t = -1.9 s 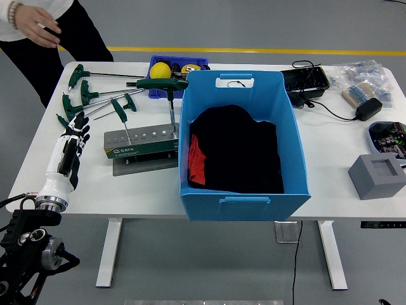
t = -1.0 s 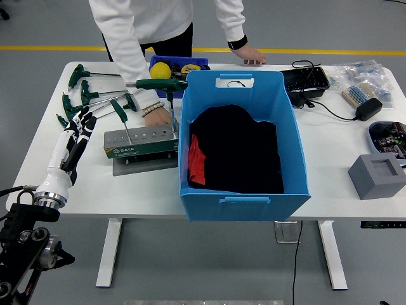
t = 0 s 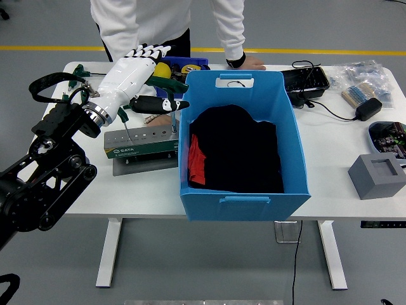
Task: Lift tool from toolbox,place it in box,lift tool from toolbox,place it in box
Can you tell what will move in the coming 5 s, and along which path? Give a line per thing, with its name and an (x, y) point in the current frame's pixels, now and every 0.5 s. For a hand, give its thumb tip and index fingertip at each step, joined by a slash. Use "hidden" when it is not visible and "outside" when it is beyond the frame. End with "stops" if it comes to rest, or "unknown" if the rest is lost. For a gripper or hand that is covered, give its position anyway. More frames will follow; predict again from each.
large green T-handle hex key: (167, 100) (167, 100) (168, 100) (168, 100) (168, 101) (168, 102) (169, 99) (171, 97) (164, 92) (165, 80) (168, 55)
left robot hand: (189, 104)/(173, 47) (191, 105)/(180, 62) (190, 109)/(178, 74) (185, 110)/(171, 76) (184, 107)/(168, 75) (183, 106)/(164, 76) (185, 100)/(163, 71) (188, 97)/(166, 69) (178, 85)/(160, 63) (178, 73)/(162, 51) (176, 50)/(163, 25)
right robot hand: (384, 304)/(381, 300) (385, 303)/(383, 299) (386, 303)/(384, 299) (387, 303)/(385, 299) (389, 303)/(386, 296) (391, 302)/(386, 294) (391, 302)/(387, 292) (391, 302)/(387, 293) (391, 303)/(387, 298) stops

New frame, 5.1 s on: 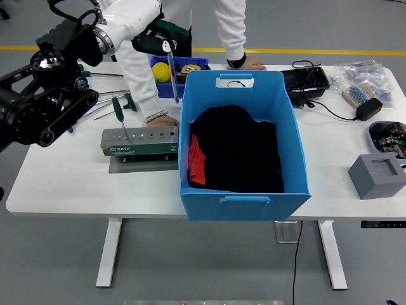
large green T-handle hex key: (169, 50) (220, 60) (243, 104) (240, 133) (244, 144) (252, 142) (249, 151) stops
left robot hand: (175, 44)/(164, 19) (226, 57)/(215, 25) (250, 100)/(245, 71) (247, 130)/(245, 104) (253, 141)/(251, 113) (267, 124)/(272, 98) (269, 107)/(267, 74) (199, 112)/(192, 87) (155, 134)/(143, 117) (146, 137)/(131, 122) (146, 139)/(128, 124)
right robot hand: (390, 304)/(387, 301) (391, 304)/(387, 299) (392, 303)/(387, 296) (392, 303)/(388, 293) (392, 302)/(388, 291) (392, 302)/(389, 290) (393, 303)/(389, 292) (392, 303)/(389, 297) (392, 304)/(389, 299) (392, 303)/(389, 297) (392, 304)/(390, 301)
human hand on the left: (179, 124)/(171, 133) (179, 124)/(171, 133) (156, 125)/(145, 131) (143, 125)/(129, 131) (145, 125)/(131, 132) (146, 125)/(132, 132) (147, 126)/(135, 132) stops

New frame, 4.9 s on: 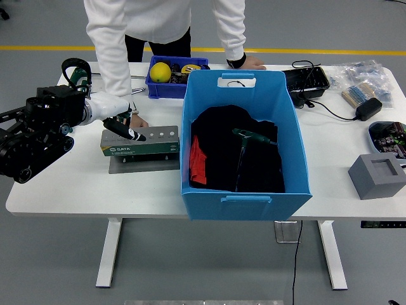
small green T-handle hex key: (123, 122) (124, 122) (122, 123) (122, 120) (123, 110) (132, 94) (158, 80) (202, 100) (226, 113) (220, 148) (214, 173)
left robot hand: (146, 139)/(128, 125) (145, 139)/(127, 123) (144, 137)/(124, 122) (142, 133)/(125, 115) (140, 122)/(128, 101) (149, 104)/(135, 82) (178, 88)/(158, 70) (221, 110)/(206, 89) (244, 122)/(235, 99) (245, 121)/(244, 92) (233, 114)/(232, 83)
right robot hand: (393, 304)/(390, 301) (392, 304)/(389, 301) (391, 304)/(388, 299) (391, 303)/(388, 298) (391, 303)/(388, 297) (391, 304)/(388, 299) (391, 304)/(389, 302) (392, 304)/(390, 299) (393, 303)/(392, 294) stops
human hand on the left: (148, 126)/(136, 133) (148, 126)/(136, 133) (147, 129)/(136, 134) (144, 129)/(135, 135) (143, 129)/(135, 133) (142, 127)/(135, 132) (127, 109)/(114, 118) outside outside outside outside
human hand on the right: (246, 68)/(265, 68) (246, 68)/(265, 68) (246, 68)/(265, 68) (246, 68)/(265, 68) (246, 68)/(265, 68) (246, 68)/(265, 68) (246, 68)/(265, 68) (221, 53)/(228, 57) (108, 37)/(112, 41) outside outside

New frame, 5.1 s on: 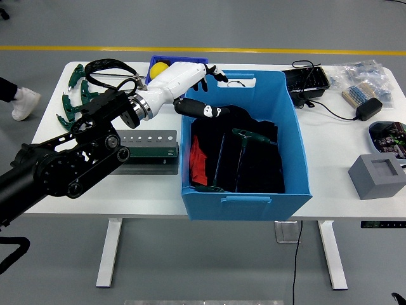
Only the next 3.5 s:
left robot hand: (229, 111)/(227, 81) (164, 68)/(157, 55) (107, 78)/(112, 82) (87, 101)/(86, 98) (89, 115)/(87, 111) (79, 109)/(96, 108) (66, 105)/(88, 103) (61, 105)/(78, 100)
right robot hand: (393, 302)/(392, 294) (392, 303)/(389, 298) (390, 304)/(386, 301) (389, 304)/(386, 300) stops

